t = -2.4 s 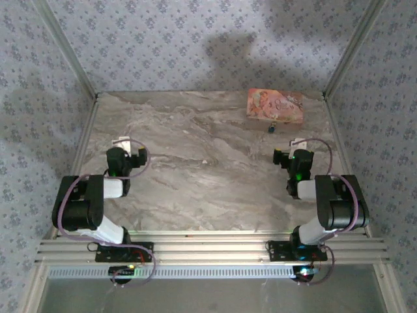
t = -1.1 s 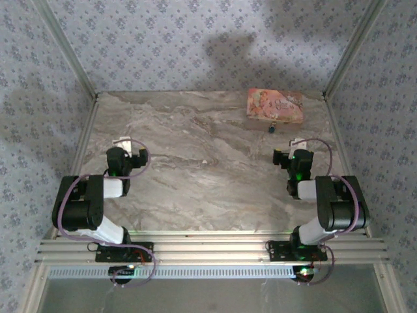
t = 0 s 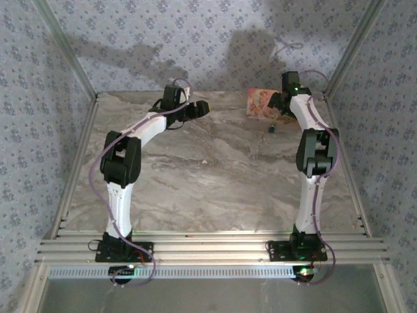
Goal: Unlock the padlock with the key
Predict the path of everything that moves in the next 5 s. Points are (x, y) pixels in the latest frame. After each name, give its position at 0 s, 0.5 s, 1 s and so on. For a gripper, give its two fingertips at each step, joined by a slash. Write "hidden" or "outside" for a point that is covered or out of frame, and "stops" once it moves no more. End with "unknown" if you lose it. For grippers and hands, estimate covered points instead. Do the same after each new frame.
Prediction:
pink illustrated box: (274, 108) (247, 114) (220, 136) (219, 136) (220, 134) stops
small blue padlock: (272, 128) (247, 134) (218, 158) (217, 158) (217, 155) stops
small silver key: hidden hidden hidden hidden hidden hidden hidden (145, 129) (149, 130) (174, 133) (200, 143)
robot's left gripper: (196, 113)/(208, 109) (194, 127)/(206, 122) (186, 142)/(196, 138) (190, 143)/(197, 140) (190, 137)/(199, 133) (148, 120)/(159, 115) (144, 128)/(153, 124) (144, 129)/(151, 127) (147, 129)/(148, 128) (158, 130)/(158, 130) (199, 143)/(199, 143)
robot's right gripper: (275, 105)/(294, 113) (246, 119)/(264, 121) (211, 146)/(232, 143) (235, 150)/(256, 154) (234, 144)/(251, 149) (237, 136)/(256, 141) (234, 154)/(253, 158) (233, 157)/(252, 160) (232, 158)/(251, 162) (233, 154)/(251, 159) (236, 136)/(248, 140)

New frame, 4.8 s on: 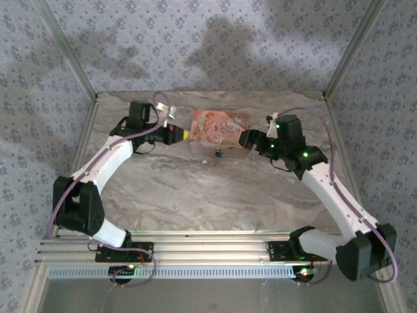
small silver key: (190, 136) (210, 151) (212, 155) (212, 156) (212, 156) (213, 155) (215, 144) (207, 143) (201, 145) (201, 147) (205, 149)
robot's left gripper: (186, 134)/(186, 134) (208, 149)/(208, 149) (209, 155)/(209, 156) (210, 158)/(210, 158) (210, 159)/(210, 159) (209, 150)/(211, 154) (184, 141)/(194, 148) (188, 143)/(194, 149) (196, 144)/(197, 149) (202, 149)/(202, 152) (204, 150)/(204, 150)
robot's right gripper: (240, 139)/(255, 145) (224, 143)/(233, 144) (215, 147)/(220, 148) (209, 152)/(213, 151) (210, 152)/(210, 152) (215, 150)/(215, 150) (216, 140)/(216, 140) (207, 145)/(207, 145) (202, 142)/(202, 142) (202, 143)/(202, 143) (203, 143)/(205, 140)

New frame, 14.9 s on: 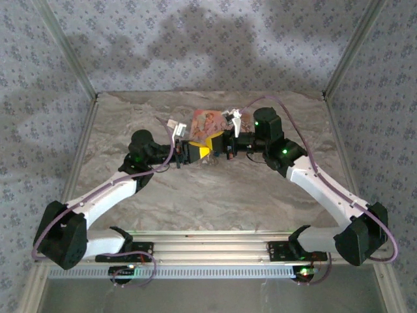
pink illustrated box: (220, 132) (220, 132) (220, 132) (220, 132) (220, 132) (220, 131) (219, 134) (213, 138) (207, 143) (201, 147) (202, 148)
small blue padlock: (218, 153) (218, 153) hidden hidden hidden hidden hidden hidden hidden (204, 169) hidden
small silver key: (210, 152) (206, 154) (197, 162) (187, 172) (182, 175) (181, 176) (183, 175) (188, 170) (189, 168) (189, 166) (181, 173)
robot's left gripper: (208, 149)/(208, 149) (206, 149)/(206, 149) (193, 165)/(193, 165) (183, 177)/(183, 177) (178, 179)/(178, 179) (178, 181)/(178, 181) (181, 181)/(181, 181) (187, 173)/(187, 173) (193, 164)/(193, 164) (187, 169)/(187, 169) (178, 176)/(178, 176)
robot's right gripper: (206, 142)/(206, 142) (206, 140)/(212, 135) (222, 155)/(233, 156) (216, 157)/(227, 158) (213, 152)/(223, 153) (216, 152)/(220, 152) (217, 154)/(220, 154) (207, 150)/(209, 151) (206, 141)/(206, 142) (208, 164)/(212, 164) (207, 176)/(219, 174)

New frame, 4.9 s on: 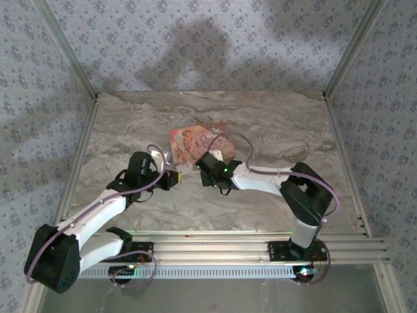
pink illustrated box: (202, 148) (203, 148) (203, 146) (204, 143) (203, 142) (201, 147) (196, 151) stops
small blue padlock: hidden hidden hidden hidden hidden hidden hidden hidden (196, 158) (195, 158) (199, 173)
small silver key: (182, 172) (179, 177) (177, 178) (177, 178) (177, 177) (182, 175) (187, 175) (192, 169) stops
robot's left gripper: (180, 176)/(180, 176) (176, 178)/(176, 178) (175, 179)/(175, 179) (175, 180)/(175, 180) (175, 179)/(175, 179) (180, 179)/(180, 179) (185, 178)/(185, 178) (191, 176)/(191, 176) (193, 172)/(193, 172) (192, 170)/(192, 170) (191, 169)/(191, 169)
robot's right gripper: (207, 176)/(219, 174) (200, 170)/(213, 168) (200, 168)/(211, 167) (202, 165)/(209, 164) (203, 164)/(207, 163) (201, 165)/(204, 165) (199, 165)/(202, 165) (199, 163)/(201, 163) (198, 162)/(200, 162) (198, 160)/(200, 161) (195, 160)/(195, 160)

